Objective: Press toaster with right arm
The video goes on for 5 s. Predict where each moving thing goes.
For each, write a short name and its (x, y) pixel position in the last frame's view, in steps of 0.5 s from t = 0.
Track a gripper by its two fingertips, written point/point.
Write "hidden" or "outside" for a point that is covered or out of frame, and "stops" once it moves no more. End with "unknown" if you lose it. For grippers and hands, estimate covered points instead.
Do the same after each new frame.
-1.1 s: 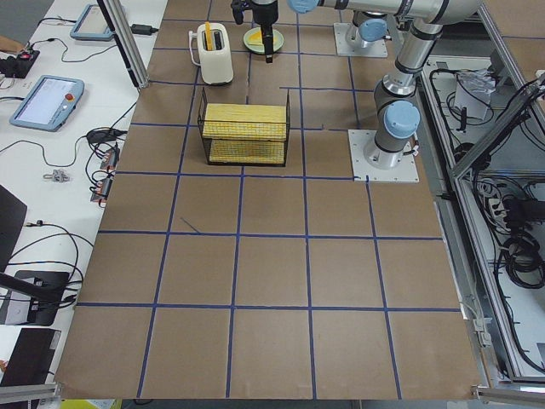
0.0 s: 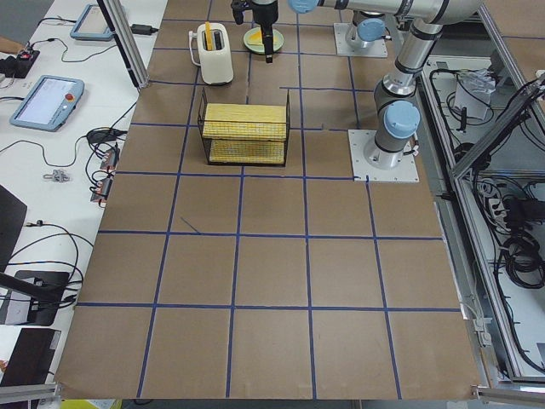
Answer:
left gripper: outside outside outside outside (212, 17)/(214, 17) (211, 20)/(213, 20) (210, 23)/(212, 23) (209, 26)/(211, 26) stops

